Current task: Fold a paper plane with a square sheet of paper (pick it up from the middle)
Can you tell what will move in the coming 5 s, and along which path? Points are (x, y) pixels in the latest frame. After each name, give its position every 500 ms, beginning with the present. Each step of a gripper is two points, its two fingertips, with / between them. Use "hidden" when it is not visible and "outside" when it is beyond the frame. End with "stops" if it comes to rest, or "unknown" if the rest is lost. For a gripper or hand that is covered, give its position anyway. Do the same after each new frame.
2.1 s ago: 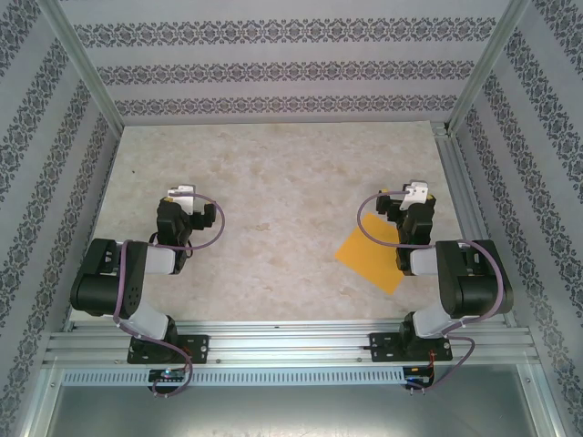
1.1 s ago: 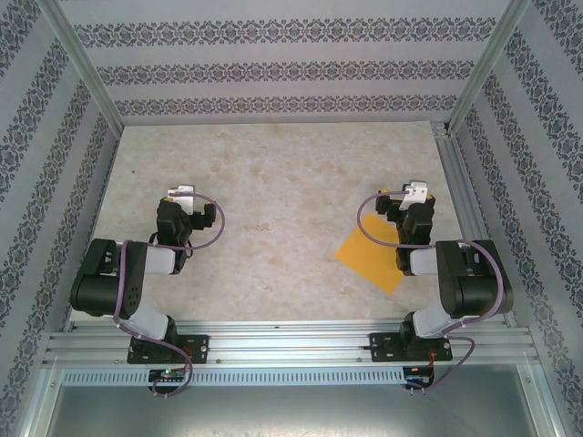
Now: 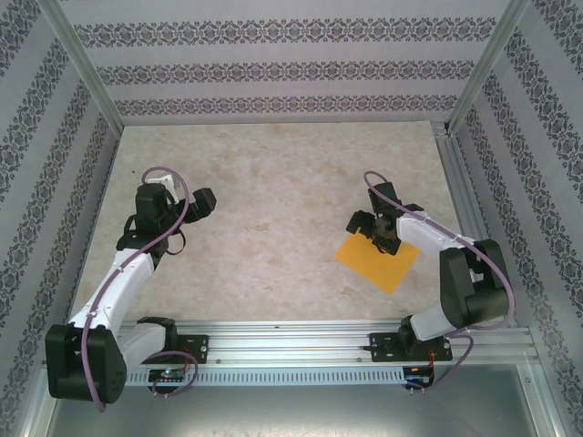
orange square paper sheet: (379, 251) (367, 247) (367, 247) (367, 247) (343, 242) (319, 238) (309, 236) (309, 236) (310, 236) (313, 234) (312, 230)
robot's left gripper: (183, 204)/(210, 194) (184, 208)/(211, 199) (184, 209)/(211, 199) (196, 213)/(221, 204) (192, 210)/(219, 201) (190, 211)/(217, 202) (195, 216)/(221, 206) (196, 215)/(222, 205) (196, 212)/(222, 202) stops
robot's right gripper: (354, 229)/(381, 245) (318, 226)/(347, 235) (294, 227)/(323, 229) (334, 223)/(362, 233) (295, 224)/(324, 228) (269, 226)/(298, 225) (294, 222)/(323, 228) (295, 229)/(323, 235) (298, 229)/(320, 234) (302, 229)/(320, 232) (301, 224)/(317, 227)

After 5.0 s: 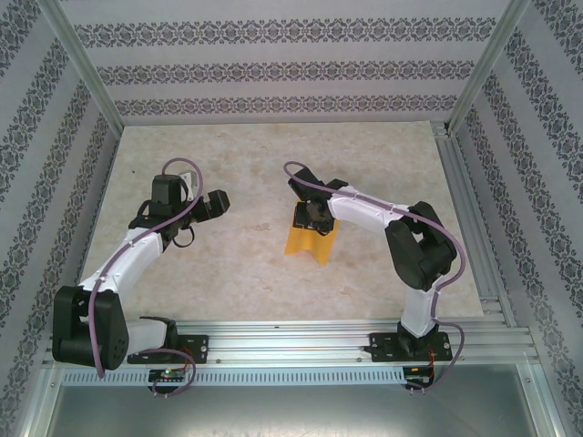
orange square paper sheet: (312, 230) (291, 217) (306, 229) (312, 232) (316, 237) stops
robot's left gripper: (199, 209)/(225, 200) (202, 207)/(228, 199) (215, 207)/(241, 200) (240, 212)/(266, 207) (267, 216)/(286, 213) (280, 216)/(293, 213) (290, 221)/(299, 219) (291, 219)/(299, 217) (296, 221)/(303, 220) (301, 225)/(304, 224) (307, 231)/(309, 230)
robot's right gripper: (301, 224)/(317, 227) (288, 215)/(303, 219) (302, 226)/(317, 232) (314, 229)/(331, 236) (324, 239)/(342, 244) (320, 238)/(338, 244) stops

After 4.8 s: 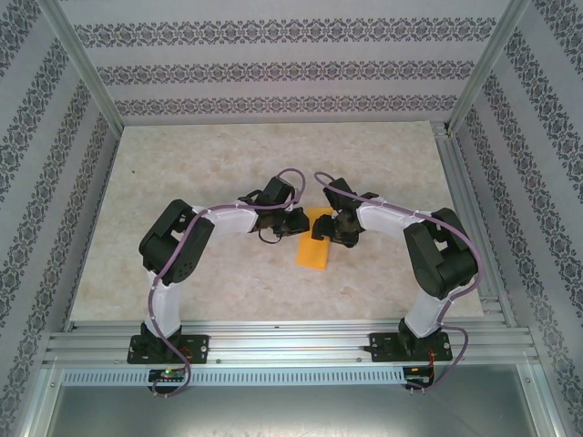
robot's right gripper: (317, 238)/(336, 243) (317, 238)/(336, 243) (318, 223)/(333, 228) (316, 227)/(322, 231) (319, 235)/(326, 239) (321, 237)/(329, 240) (320, 246)/(327, 249) (318, 246)/(326, 250) (316, 253)/(323, 257) (314, 256)/(321, 260) (313, 260)/(321, 264)

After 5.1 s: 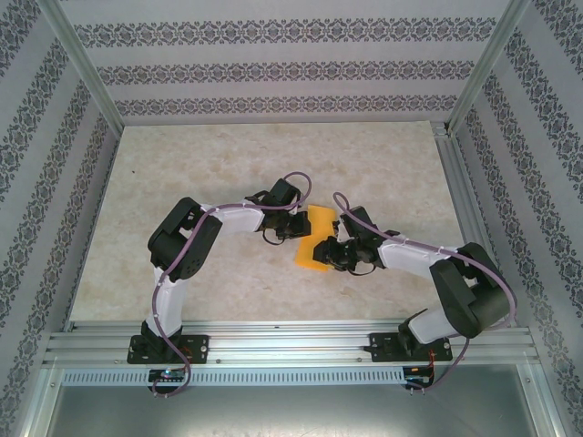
robot's right gripper: (313, 259)/(321, 263) (314, 265)/(321, 269) (315, 267)/(323, 271) (323, 236)/(329, 240) (324, 243)/(331, 247) (322, 234)/(328, 239) (322, 225)/(328, 230) (323, 226)/(329, 231) (323, 210)/(329, 215) (324, 217)/(330, 221) (324, 205)/(331, 210)

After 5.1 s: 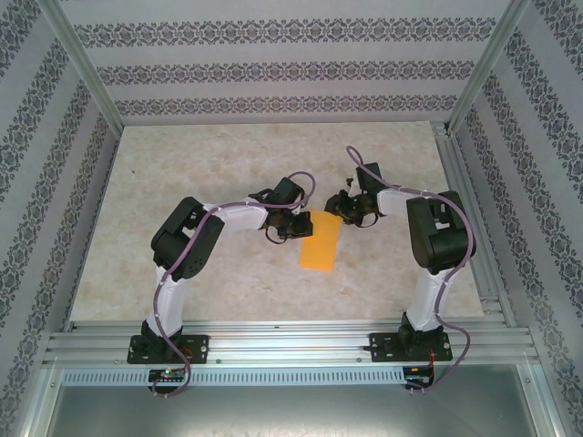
robot's left gripper: (309, 235)/(310, 235) (309, 235)/(310, 235) (309, 235)/(310, 235) (309, 235)/(310, 235) (309, 235)/(310, 235) (309, 235)/(310, 235) (309, 235)/(310, 235) (309, 235)/(310, 235) (309, 235)/(310, 235) (309, 235)/(310, 235) (296, 223)/(304, 221)
robot's right gripper: (325, 211)/(331, 216) (327, 206)/(334, 211) (328, 209)/(334, 213) (330, 204)/(337, 209) (329, 223)/(336, 227) (325, 239)/(332, 244) (321, 247)/(328, 252) (321, 255)/(327, 259) (318, 264)/(325, 268) (320, 265)/(328, 269) (333, 224)/(344, 229)

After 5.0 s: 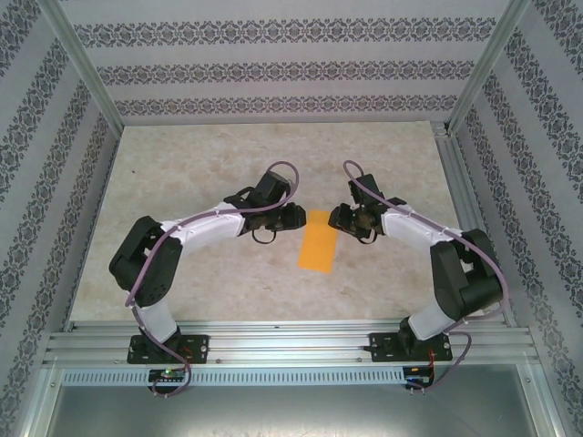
robot's left gripper: (295, 222)/(303, 221) (273, 226)/(281, 224) (273, 226)/(281, 224) (265, 226)/(272, 223) stops
robot's right gripper: (333, 224)/(344, 229) (327, 218)/(342, 223) (311, 217)/(326, 221) (307, 246)/(320, 233) (309, 281)/(312, 263) (309, 281)/(311, 264) (310, 275)/(311, 267) (310, 265)/(310, 264) (309, 271)/(310, 261) (309, 272)/(310, 262) (309, 265)/(309, 265)

